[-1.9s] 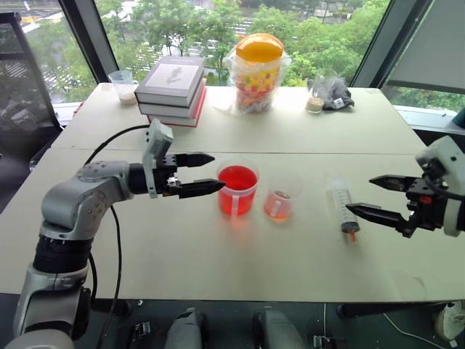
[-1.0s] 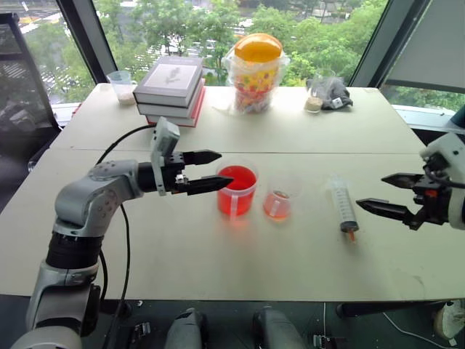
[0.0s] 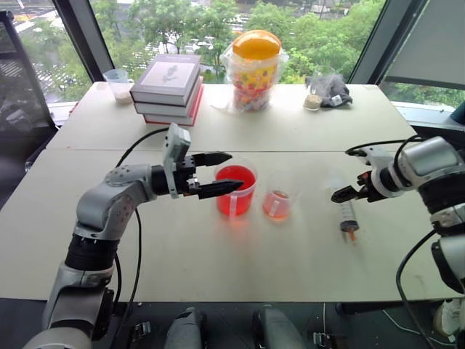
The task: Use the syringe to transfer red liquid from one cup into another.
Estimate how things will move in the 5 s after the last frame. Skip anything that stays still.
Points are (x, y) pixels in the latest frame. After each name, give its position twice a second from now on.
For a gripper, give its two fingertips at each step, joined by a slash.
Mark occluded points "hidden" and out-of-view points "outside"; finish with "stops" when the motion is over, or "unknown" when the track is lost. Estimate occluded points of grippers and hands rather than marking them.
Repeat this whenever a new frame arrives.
clear plastic syringe: (344, 206) (355, 208) (308, 139) (262, 101) (256, 122) (250, 143) (246, 148) stops
left gripper: (232, 156)/(244, 182) (227, 155)/(240, 182) (219, 138)/(230, 164) (214, 121)/(225, 145) (225, 111)/(233, 137) (235, 102)/(242, 130) (232, 103)/(236, 131) (225, 103)/(229, 132) (235, 104)/(237, 125) (248, 104)/(250, 115) (251, 103)/(252, 109)
right gripper: (331, 199)/(339, 196) (333, 200)/(341, 188) (289, 129)/(304, 120) (245, 89)/(265, 83) (240, 113)/(261, 106) (236, 137)/(256, 128) (230, 144)/(251, 134) (228, 143)/(249, 133) stops

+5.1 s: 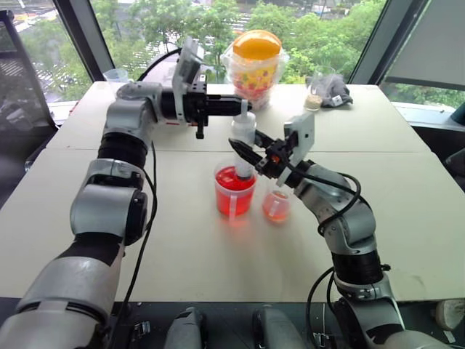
clear plastic syringe: (244, 144) (243, 145) (243, 144) (243, 142) (242, 142) (246, 128) (259, 115) (277, 131) (294, 146) (300, 153) (296, 155)
left gripper: (251, 103)/(251, 108) (249, 103)/(250, 108) (249, 102)/(250, 107) (248, 98)/(249, 103) (239, 91)/(243, 106) (220, 93)/(228, 120) (226, 106)/(233, 132) (263, 100)/(264, 129) (300, 93)/(296, 126) (315, 101)/(310, 130) (312, 110)/(310, 126)
right gripper: (228, 139)/(249, 129) (227, 142)/(248, 132) (227, 144)/(248, 135) (227, 144)/(248, 135) (226, 143)/(246, 134) (229, 127)/(250, 119) (242, 113)/(264, 105) (260, 127)/(283, 120) (278, 141)/(301, 134) (284, 147)/(307, 140) (280, 149)/(303, 142)

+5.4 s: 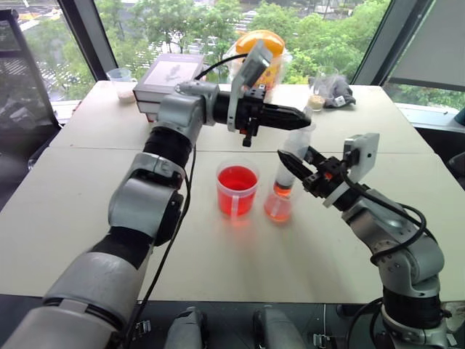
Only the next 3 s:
clear plastic syringe: (293, 156) (292, 158) (292, 159) (302, 153) (308, 128) (367, 100) (350, 211)
left gripper: (310, 118)/(311, 124) (307, 123)/(309, 129) (307, 129)/(307, 134) (294, 112)/(295, 134) (252, 121)/(254, 148) (231, 140)/(230, 171) (235, 145)/(232, 176)
right gripper: (278, 151)/(300, 144) (277, 151)/(299, 144) (278, 151)/(300, 144) (286, 144)/(310, 137) (292, 123)/(316, 117) (352, 86)/(368, 85) (331, 196)/(341, 191)

